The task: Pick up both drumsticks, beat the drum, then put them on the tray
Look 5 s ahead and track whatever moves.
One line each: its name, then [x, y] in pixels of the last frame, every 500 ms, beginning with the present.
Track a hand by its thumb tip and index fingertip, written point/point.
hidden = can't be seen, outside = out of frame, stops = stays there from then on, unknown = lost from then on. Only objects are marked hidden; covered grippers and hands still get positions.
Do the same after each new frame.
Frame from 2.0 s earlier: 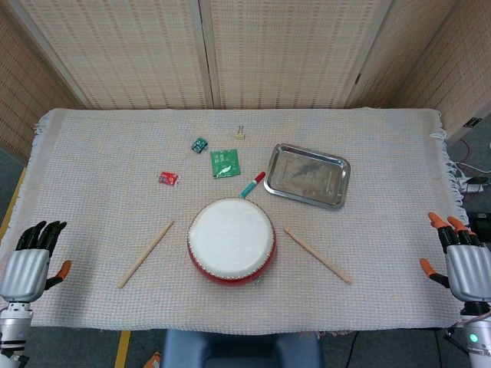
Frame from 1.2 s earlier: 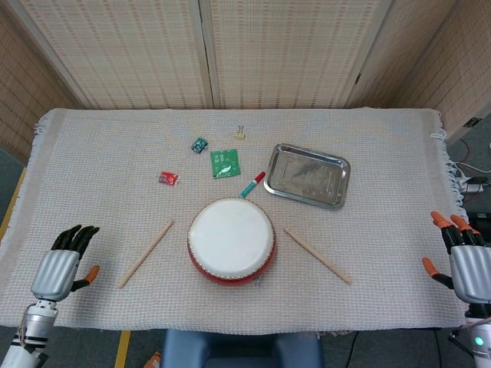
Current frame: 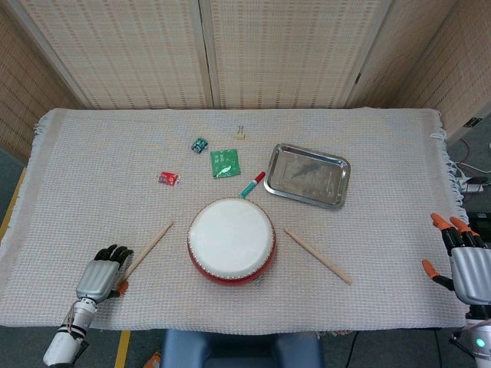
wooden drumstick: [144, 255] [142, 254] [126, 270] [123, 265] [123, 264] [122, 264] [116, 265] [105, 258] [112, 250] [108, 258] [112, 263]
left robot hand: [126, 283]/[132, 252] [124, 280]/[129, 260] [94, 277]/[96, 267] [108, 274]/[113, 253] [125, 270]/[128, 255] [129, 268]/[130, 259] [125, 266]/[124, 258] [115, 255]/[115, 248] [113, 248]/[122, 244] [113, 246]/[119, 228] [116, 251]/[121, 249]
right robot hand: [424, 261]/[433, 215] [425, 261]/[434, 215] [423, 261]/[432, 214] [420, 260]/[429, 213] [422, 261]/[433, 214] [424, 262]/[434, 215] [423, 262]/[433, 214] [424, 260]/[435, 212] [428, 256]/[441, 208] stops

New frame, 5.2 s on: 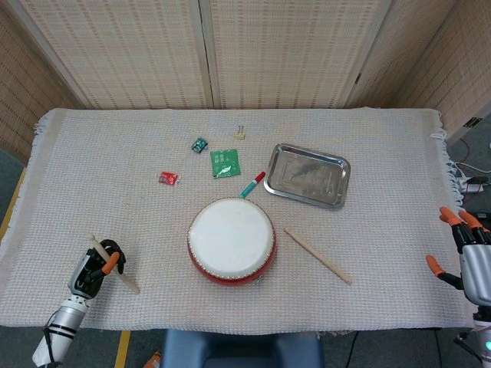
wooden drumstick: [114, 264] [114, 271] [112, 280] [111, 286] [113, 281] [113, 283] [114, 282] [112, 274] [108, 259] [111, 244] [113, 242]
left robot hand: [117, 254]/[124, 261] [110, 259]/[126, 271] [124, 272]/[133, 285] [132, 276]/[138, 288] [136, 276]/[139, 289] [142, 280]/[136, 290] [143, 280]/[132, 289] [135, 271]/[124, 283] [123, 253]/[113, 264] [115, 236]/[107, 244] [113, 232]/[105, 242]
right robot hand: [428, 257]/[441, 209] [426, 258]/[439, 209] [424, 257]/[437, 209] [424, 257]/[437, 208] [426, 256]/[439, 208] [426, 256]/[440, 208] [426, 256]/[440, 207] [423, 257]/[436, 208] [398, 262]/[403, 218] [353, 268]/[350, 234] [328, 269]/[323, 242]

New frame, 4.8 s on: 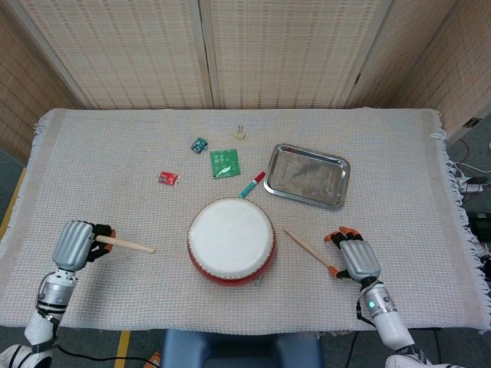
wooden drumstick: [114, 241] [112, 243] [111, 244] [113, 244] [112, 246] [114, 247] [111, 247] [109, 248] stops
wooden drumstick: [318, 255] [318, 255] [323, 246] [322, 247] [320, 251] [319, 259] [319, 260] [319, 259] [320, 249] [323, 232] [332, 226]
left robot hand: [114, 231]/[106, 241] [112, 234]/[104, 243] [112, 235]/[104, 244] [113, 236]/[105, 244] [112, 237]/[104, 246] [114, 238]/[106, 247] [112, 238]/[104, 247] [110, 239]/[101, 247] [107, 240]/[99, 248] stops
right robot hand: [330, 268]/[325, 240] [326, 271]/[321, 246] [338, 259]/[332, 244] [323, 251]/[316, 230] [312, 251]/[306, 235] [309, 263]/[302, 251] [310, 263]/[302, 252] [308, 263]/[303, 255] [308, 252]/[306, 244] [320, 232]/[315, 225] [327, 224]/[318, 215]

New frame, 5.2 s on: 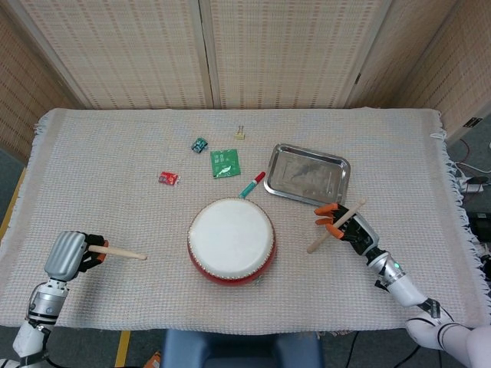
wooden drumstick: [106, 250] [104, 252] [104, 252] [104, 253] [108, 253] [114, 251] [129, 242] [147, 225] [156, 218] [162, 215] [176, 227]
wooden drumstick: [337, 226] [335, 230] [331, 230] [326, 232] [316, 231] [310, 234] [300, 215] [291, 208] [287, 210] [285, 212] [273, 201]
left robot hand: [106, 241]/[98, 249] [105, 242]/[97, 251] [105, 243]/[97, 252] [105, 244]/[97, 252] [108, 244]/[100, 252] [114, 242]/[106, 250] [129, 231]/[121, 239] [145, 216]/[138, 222] [151, 210]/[145, 216] [155, 207]/[149, 212] [168, 219]/[161, 223]
right robot hand: [327, 225]/[316, 212] [316, 237]/[306, 225] [303, 247]/[301, 241] [300, 248]/[311, 248] [301, 238]/[317, 245] [302, 236]/[317, 242] [298, 218]/[310, 221] [290, 211]/[301, 214] [287, 212]/[298, 215] [285, 214]/[295, 217] [273, 205]/[284, 208]

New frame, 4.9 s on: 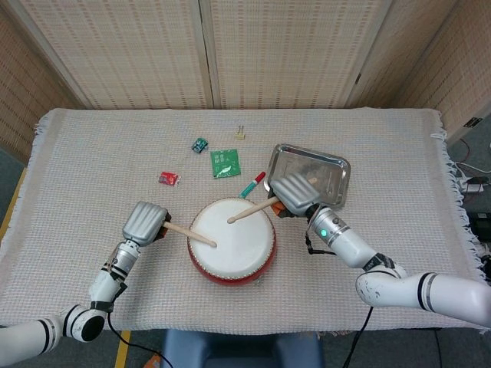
wooden drumstick: [177, 228] [169, 219] [173, 223] [171, 219] [171, 217] [160, 214] [155, 218] [151, 219] [151, 219] [167, 221] [191, 222]
wooden drumstick: [272, 200] [275, 210] [273, 208] [277, 210] [278, 204] [290, 202] [323, 177] [318, 179] [308, 185] stops
left robot hand: [169, 220]/[163, 225] [160, 210]/[154, 216] [164, 213]/[157, 219] [162, 210]/[156, 216] [160, 210]/[154, 215] [151, 206]/[144, 211] [145, 211]/[139, 215] [142, 212]/[136, 216] [143, 212]/[137, 216] [158, 214]/[152, 218] [180, 213]/[175, 217]
right robot hand: [272, 204]/[284, 207] [274, 212]/[285, 215] [273, 210]/[284, 214] [276, 212]/[287, 215] [278, 207]/[289, 210] [288, 205]/[299, 208] [320, 182]/[329, 185] [314, 186]/[319, 177] [301, 192]/[303, 159] [288, 196]/[282, 164] [263, 211]/[260, 185]

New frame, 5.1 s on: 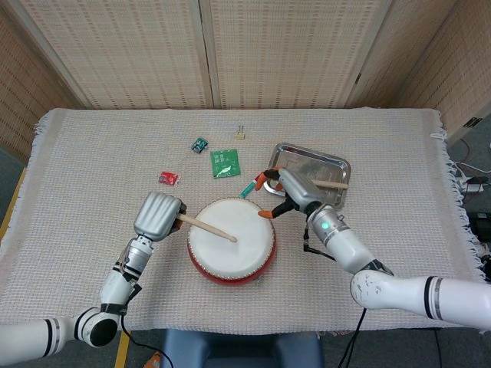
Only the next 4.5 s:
wooden drumstick: [194, 222] [203, 215] [208, 215] [211, 216] [213, 216] [214, 213] stops
left robot hand: [183, 213]/[179, 217] [194, 210]/[189, 214] [198, 210]/[193, 214] [200, 212]/[195, 215] [201, 212]/[196, 215] [203, 211]/[197, 214] [203, 210]/[198, 213] [203, 210]/[197, 213] [202, 211]/[199, 191] [202, 214]/[206, 173]
right robot hand: [259, 213]/[257, 188] [230, 231]/[227, 209] [221, 229]/[219, 211] [217, 223]/[216, 213] [216, 222]/[217, 213] [218, 219]/[220, 212] [219, 218]/[222, 211] [218, 219]/[220, 211] [224, 217]/[227, 210] [227, 217]/[230, 210]

